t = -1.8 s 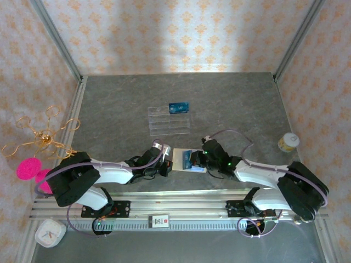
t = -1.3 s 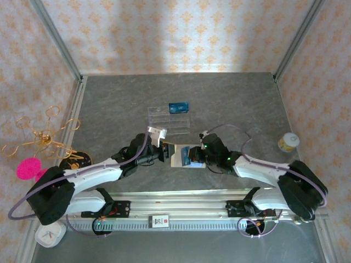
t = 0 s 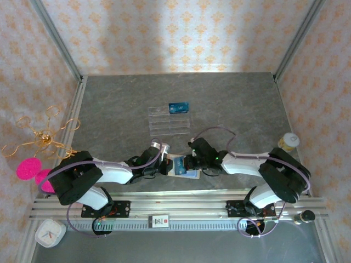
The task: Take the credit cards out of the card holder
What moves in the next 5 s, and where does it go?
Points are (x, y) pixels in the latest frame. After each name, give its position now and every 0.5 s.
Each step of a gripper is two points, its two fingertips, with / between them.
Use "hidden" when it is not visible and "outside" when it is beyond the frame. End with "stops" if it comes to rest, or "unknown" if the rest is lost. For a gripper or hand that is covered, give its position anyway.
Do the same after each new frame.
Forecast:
robot's right gripper: (185, 163)/(185, 163) (181, 162)/(185, 162) (185, 159)/(189, 160) (184, 162)/(184, 162) (189, 168)/(189, 168) (188, 169)/(188, 169) (181, 165)/(181, 165) (184, 156)/(190, 155) (184, 159)/(189, 158) (184, 162)/(187, 161) (188, 161)/(188, 161)

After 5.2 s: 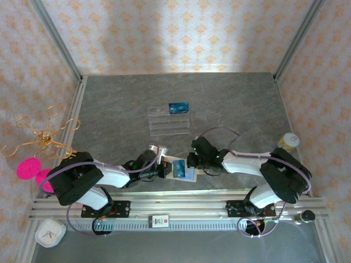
robot's right gripper: (189, 161)/(189, 161) (192, 159)/(193, 160) (184, 158)/(189, 159) (184, 159)/(189, 160) (185, 156)/(191, 158) (183, 155)/(188, 156) (179, 162)/(184, 162) (176, 161)/(182, 161) (176, 157)/(181, 158) (181, 156)/(187, 157) (183, 161)/(186, 161)

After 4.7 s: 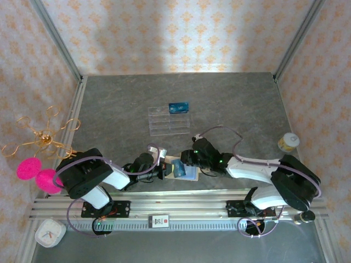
blue credit card: (178, 168) (178, 168) (178, 168) (178, 168) (184, 168) (188, 167) (188, 167) (188, 169) (188, 170) (188, 172) (188, 166)
robot's left gripper: (174, 167)/(174, 167) (174, 167)/(174, 167) (174, 167)/(174, 167) (174, 167)/(174, 167) (174, 167)/(174, 167) (172, 168)/(172, 169) (170, 168)/(172, 169) (178, 172)/(179, 172) stops
robot's right gripper: (182, 156)/(186, 156) (182, 162)/(185, 162) (181, 162)/(184, 162) (182, 164)/(184, 164) (188, 163)/(188, 163) (191, 159)/(191, 159) (192, 159)/(192, 159) (192, 163)/(192, 163) (190, 167)/(192, 167) (188, 169)/(191, 170) (190, 165)/(191, 165)

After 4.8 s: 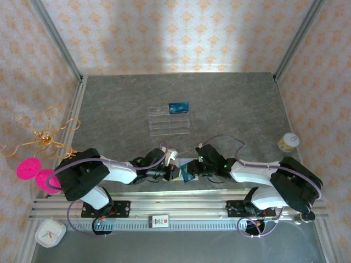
blue credit card: (188, 173) (188, 157) (186, 144) (178, 137) (176, 137) (175, 136) (175, 132) (190, 113) (186, 108) (180, 106) (179, 107)
robot's left gripper: (181, 172)/(181, 172) (180, 172)/(181, 172) (171, 146)/(173, 148) (171, 144)/(171, 146) (170, 143)/(170, 145) (169, 143)/(170, 145) (172, 139)/(172, 139) (189, 113)/(189, 113) (178, 108)/(178, 108) (175, 107)/(175, 107) (173, 105)/(173, 105)
robot's right gripper: (188, 168)/(190, 169) (196, 160)/(196, 160) (187, 137)/(187, 137) (179, 133)/(179, 133) (180, 132)/(180, 132) (175, 134)/(175, 134) (176, 132)/(178, 131) (209, 133)/(214, 134) (207, 136)/(212, 137) (208, 129)/(213, 131) (207, 128)/(212, 130)

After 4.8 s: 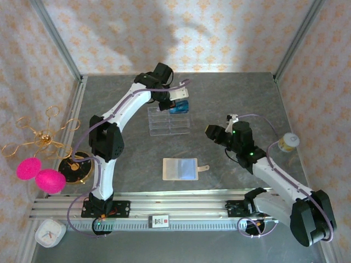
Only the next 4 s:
robot's left gripper: (174, 105)/(174, 105) (172, 105)/(172, 106) (172, 104)/(172, 104) (173, 99)/(174, 104) (152, 76)/(170, 86) (108, 109)/(128, 103) (93, 128)/(111, 121) stops
robot's right gripper: (207, 128)/(213, 130) (206, 126)/(212, 128) (205, 126)/(211, 128) (204, 126)/(210, 129) (207, 120)/(221, 126) (223, 117)/(237, 128) (227, 113)/(244, 123) (243, 117)/(262, 125) (244, 119)/(262, 127)

